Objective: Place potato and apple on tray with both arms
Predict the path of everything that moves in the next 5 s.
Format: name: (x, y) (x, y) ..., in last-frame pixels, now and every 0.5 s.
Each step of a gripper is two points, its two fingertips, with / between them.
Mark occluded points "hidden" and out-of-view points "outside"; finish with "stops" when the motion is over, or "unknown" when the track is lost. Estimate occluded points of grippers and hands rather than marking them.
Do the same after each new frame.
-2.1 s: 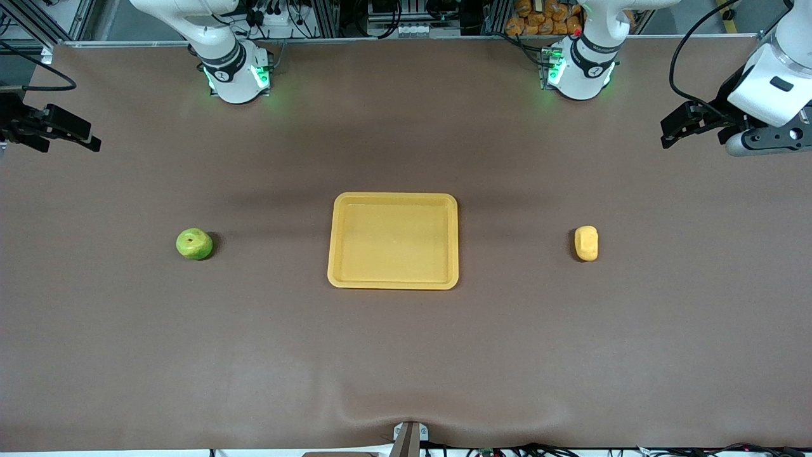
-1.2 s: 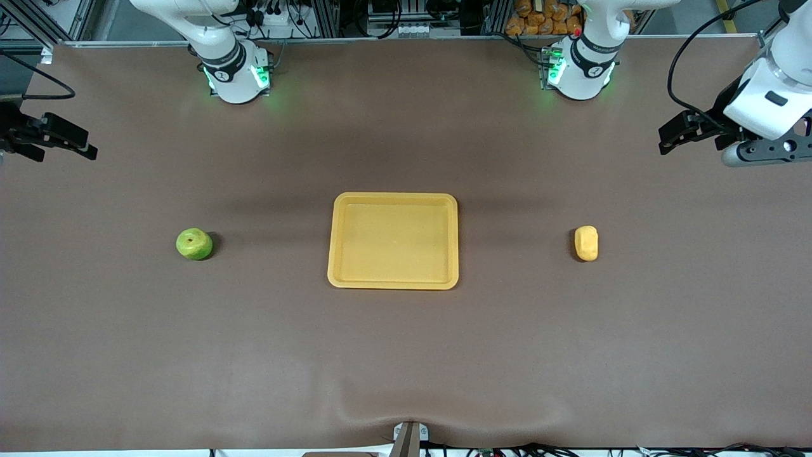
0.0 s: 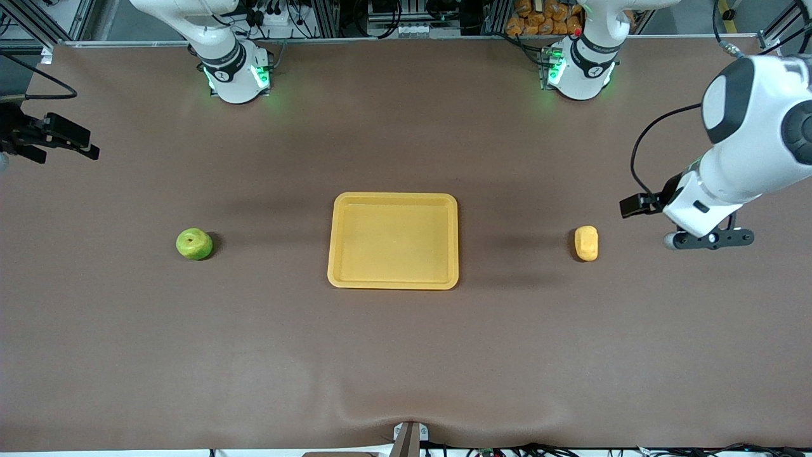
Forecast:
yellow potato: (586, 242) (586, 242) (586, 242) (586, 242) (586, 242) (586, 242) (586, 242) (586, 242) (586, 242) (582, 244) (566, 240)
robot's left gripper: (628, 217)/(673, 214) (609, 238)/(649, 236) (595, 249)/(632, 247) (586, 252)/(621, 250) (580, 250)/(613, 248) (581, 251)/(612, 249) (580, 250)/(609, 248) (580, 249)/(605, 248) (582, 249)/(599, 248) (577, 250)/(594, 249) (561, 246)/(579, 247)
robot's right gripper: (48, 159)/(97, 155) (42, 163)/(93, 154) (38, 175)/(88, 167) (93, 218)/(133, 214) (120, 233)/(156, 225) (139, 255)/(171, 240) (161, 256)/(191, 240) (175, 256)/(204, 239) (182, 251)/(210, 235) stops

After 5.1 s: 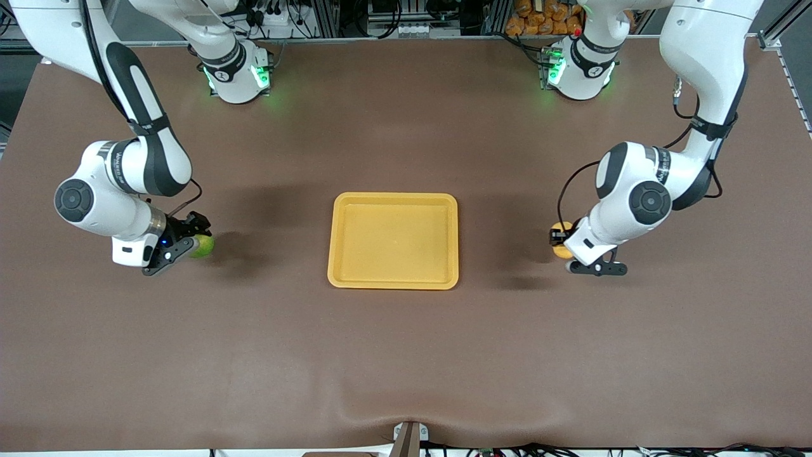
green apple: (195, 242) (195, 253) (212, 262) (249, 260) (277, 253) (306, 247) (328, 243) (335, 241) (344, 238) (353, 235) (355, 234)
yellow potato: (563, 240) (528, 235) (489, 230) (459, 234) (445, 239) hidden hidden hidden hidden (438, 249) (438, 249)
robot's left gripper: (558, 246)/(575, 247) (522, 241)/(540, 242) (481, 234)/(499, 235) (453, 238)/(471, 240) (442, 247)/(459, 250) (430, 250)/(448, 251) (428, 249)/(446, 250) (430, 251)/(447, 252) (424, 254)/(457, 255) (430, 265)/(465, 266) (451, 276)/(488, 275)
robot's right gripper: (181, 251)/(206, 233) (180, 267)/(199, 241) (200, 277)/(213, 247) (248, 275)/(254, 243) (273, 267)/(275, 236) (304, 261)/(306, 231) (323, 258)/(327, 228) (334, 257)/(337, 228) (345, 252)/(347, 224) (352, 248)/(353, 220) (355, 246)/(355, 219)

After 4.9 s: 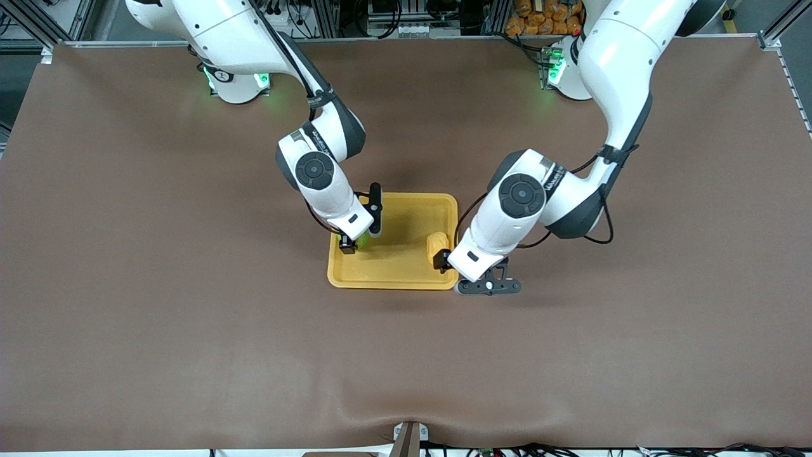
robot's left gripper: (445, 273)/(482, 272) (468, 284)/(506, 281) (502, 286)/(542, 281) (560, 272)/(603, 267) (607, 251)/(654, 249) (632, 222)/(683, 220) (659, 204)/(713, 199) (679, 193)/(735, 187) (699, 157)/(755, 152) (701, 137)/(758, 132) (695, 136)/(752, 132)
robot's right gripper: (353, 247)/(354, 219) (356, 247)/(357, 215) (356, 242)/(356, 210) (344, 235)/(346, 201) (280, 247)/(291, 210) (187, 222)/(211, 183) (144, 174)/(184, 149) (101, 143)/(148, 134) (73, 152)/(122, 150) (54, 153)/(104, 152) (48, 154)/(100, 152)

